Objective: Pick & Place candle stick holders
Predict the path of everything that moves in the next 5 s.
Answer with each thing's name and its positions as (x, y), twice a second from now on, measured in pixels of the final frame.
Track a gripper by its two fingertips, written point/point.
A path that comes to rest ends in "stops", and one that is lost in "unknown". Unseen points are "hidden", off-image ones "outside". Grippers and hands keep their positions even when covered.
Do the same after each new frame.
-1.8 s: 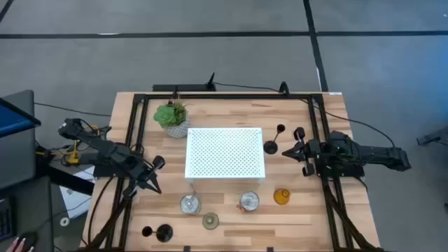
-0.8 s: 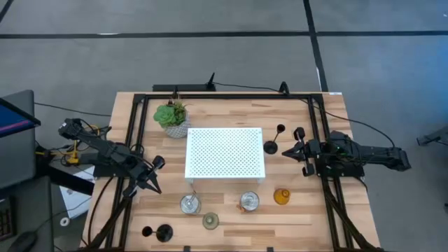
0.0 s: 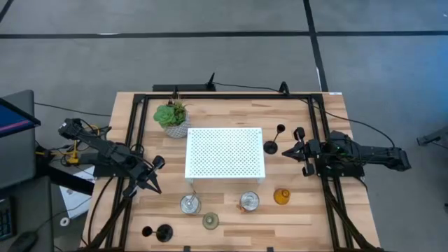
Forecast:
robot's left gripper: (162, 192)/(162, 193) (162, 192)/(162, 193) (162, 192)/(162, 193) (162, 192)/(161, 192) (162, 192)/(161, 192) (162, 191)/(162, 191) (177, 166)/(177, 167) (180, 148)/(180, 148) (180, 138)/(180, 138) stops
robot's right gripper: (281, 153)/(281, 153) (281, 153)/(281, 153) (281, 153)/(281, 153) (281, 153)/(281, 153) (281, 153)/(281, 153) (281, 153)/(281, 153) (281, 148)/(281, 148) (280, 148)/(280, 148) (280, 141)/(280, 141) (281, 137)/(281, 137) (281, 136)/(281, 136)

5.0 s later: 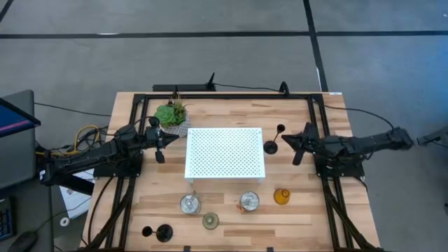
black candlestick holder: (274, 141) (274, 141) (274, 141) (274, 141) (274, 141) (274, 140) (274, 137) (280, 123) (268, 127) (252, 128) (239, 127)
robot's right gripper: (281, 136)/(281, 136) (282, 141)/(282, 141) (280, 143)/(281, 142) (275, 141)/(281, 134) (273, 136)/(278, 130) (275, 133)/(276, 132) (274, 130)/(274, 130) (279, 117)/(279, 117) (267, 121)/(267, 121) (251, 122)/(251, 122) (237, 120)/(237, 120)

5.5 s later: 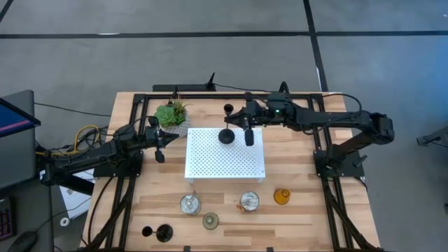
black candlestick holder: (227, 126) (235, 123) (245, 123) (252, 125) (253, 127) (253, 128) (253, 128) (253, 128) (252, 127) (247, 127) (231, 125)
robot's left gripper: (179, 135)/(179, 135) (179, 135)/(179, 135) (179, 135)/(179, 135) (179, 135)/(179, 135) (179, 135)/(179, 135) (179, 135)/(179, 135) (179, 135)/(179, 135) (179, 135)/(179, 135) (178, 131)/(178, 131) (199, 122)/(199, 123) (217, 119)/(217, 124)
robot's right gripper: (224, 119)/(224, 119) (229, 117)/(229, 117) (243, 115)/(243, 115) (253, 117)/(253, 117) (252, 119)/(253, 118) (252, 123)/(252, 120) (252, 124)/(254, 117) (252, 122)/(253, 118) (253, 120)/(253, 120) (247, 120)/(247, 120) (228, 118)/(228, 118)

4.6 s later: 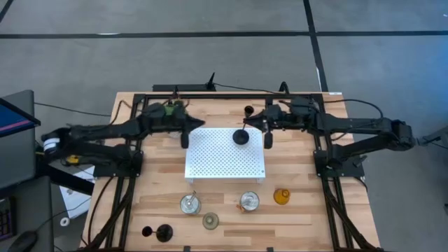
black candlestick holder: (244, 127) (228, 124) (221, 124) (220, 124) (220, 124) (220, 124) (221, 124) (211, 123) (201, 123) (199, 124) (201, 127)
robot's left gripper: (206, 122)/(206, 122) (218, 121)/(218, 127) (220, 119)/(221, 127) (224, 120)/(224, 126) (223, 121)/(224, 124) (223, 122)/(223, 123) (223, 122)/(223, 123) (213, 120)/(213, 120) (199, 120)/(200, 121) (202, 124)/(202, 124) (204, 127)/(205, 129)
robot's right gripper: (243, 120)/(243, 120) (224, 117)/(224, 117) (218, 117)/(218, 117) (218, 118)/(218, 118) (218, 118)/(218, 118) (219, 118)/(219, 118) (220, 120)/(219, 116) (241, 120)/(240, 114) (252, 120)/(252, 117) (262, 119)/(262, 117) (263, 121)/(263, 118)

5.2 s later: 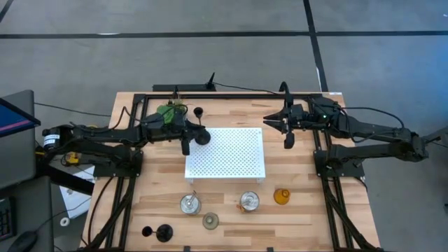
robot's left gripper: (204, 127)/(205, 129) (204, 127)/(205, 131) (205, 132)/(206, 138) (206, 133)/(206, 138) (206, 132)/(206, 138) (205, 127)/(206, 137) (195, 129)/(196, 139) (186, 149)/(184, 156) (186, 167)/(186, 168) (177, 190)/(176, 190) (163, 195)/(163, 195)
robot's right gripper: (263, 121)/(263, 118) (263, 122)/(263, 119) (263, 122)/(263, 120) (263, 123)/(263, 120) (263, 123)/(263, 120) (263, 124)/(263, 121) (263, 126)/(263, 123) (263, 126)/(263, 123) (263, 130)/(262, 128) (263, 130)/(262, 128) (256, 138)/(256, 135)

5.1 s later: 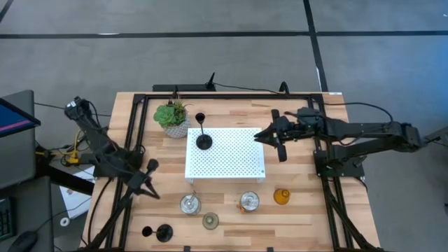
black candlestick holder: (159, 232) (159, 232) (159, 232) (159, 232) (159, 232) (158, 232) (160, 230) (164, 214) (173, 192) (188, 170) (202, 153)
robot's left gripper: (161, 198)/(161, 198) (152, 211)/(152, 211) (153, 215)/(151, 216) (159, 219)/(152, 225) (165, 232)/(158, 237) (164, 237)/(160, 240) (166, 235)/(165, 235) (169, 212)/(169, 213) (178, 188)/(178, 189) (196, 156)/(197, 156) (210, 151)/(210, 152)

